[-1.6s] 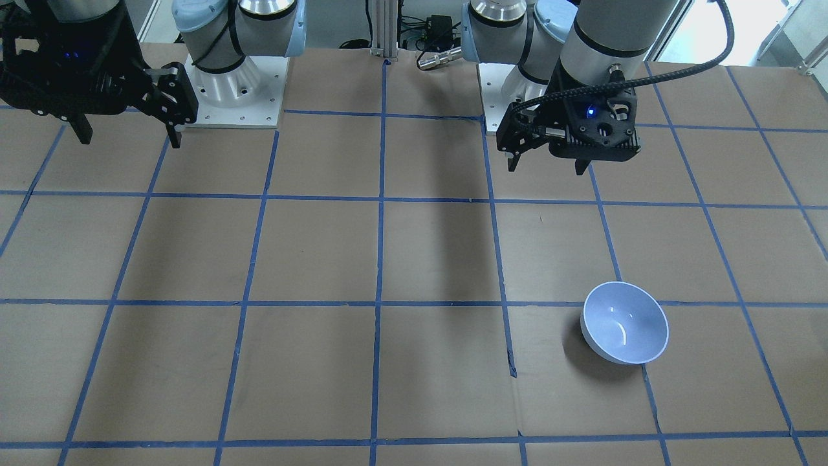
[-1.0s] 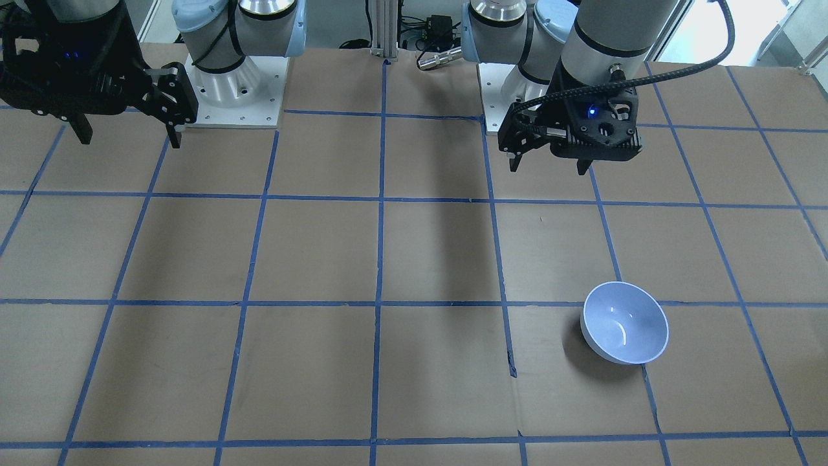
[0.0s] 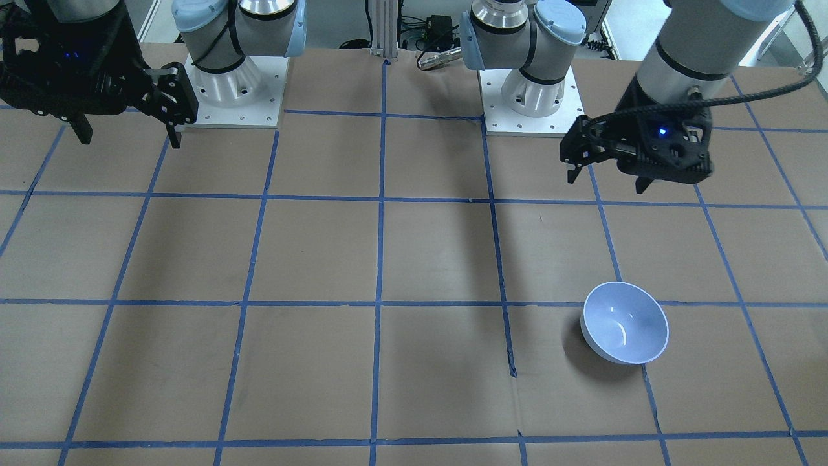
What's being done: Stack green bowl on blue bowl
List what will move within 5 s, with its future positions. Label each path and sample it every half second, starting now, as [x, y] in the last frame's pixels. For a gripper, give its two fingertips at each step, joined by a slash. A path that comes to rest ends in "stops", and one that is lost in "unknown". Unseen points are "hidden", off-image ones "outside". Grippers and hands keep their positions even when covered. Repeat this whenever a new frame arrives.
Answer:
robot's left gripper: [626, 186]/[564, 177] [707, 203]/[647, 186] [778, 217]/[723, 195] outside/[782, 225] outside outside outside outside outside stops

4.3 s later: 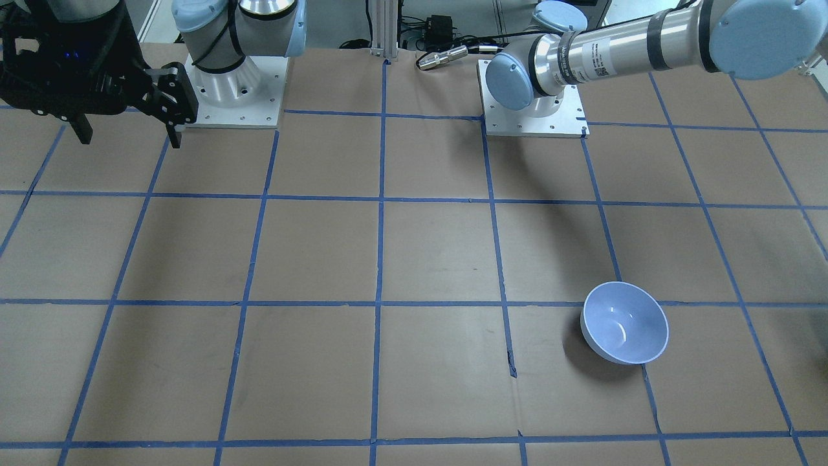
green bowl: hidden hidden hidden hidden hidden hidden hidden hidden hidden [765, 322] [730, 318]
robot's left gripper: outside outside outside outside outside outside outside outside outside [796, 298]/[795, 295] [691, 273]/[690, 270]

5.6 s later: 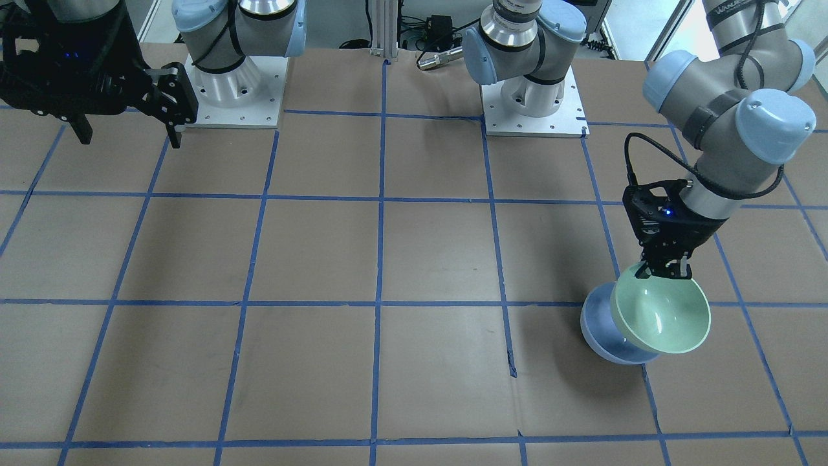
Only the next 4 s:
green bowl: [660, 308] [638, 315] [629, 318] stops
robot's left gripper: [637, 274]/[636, 272] [627, 276]/[626, 273] [635, 288]/[624, 260] [647, 287]/[625, 248] [636, 267]/[600, 229] [611, 233]/[557, 204] [588, 196]/[528, 185] [583, 164]/[522, 161] [587, 157]/[526, 156]

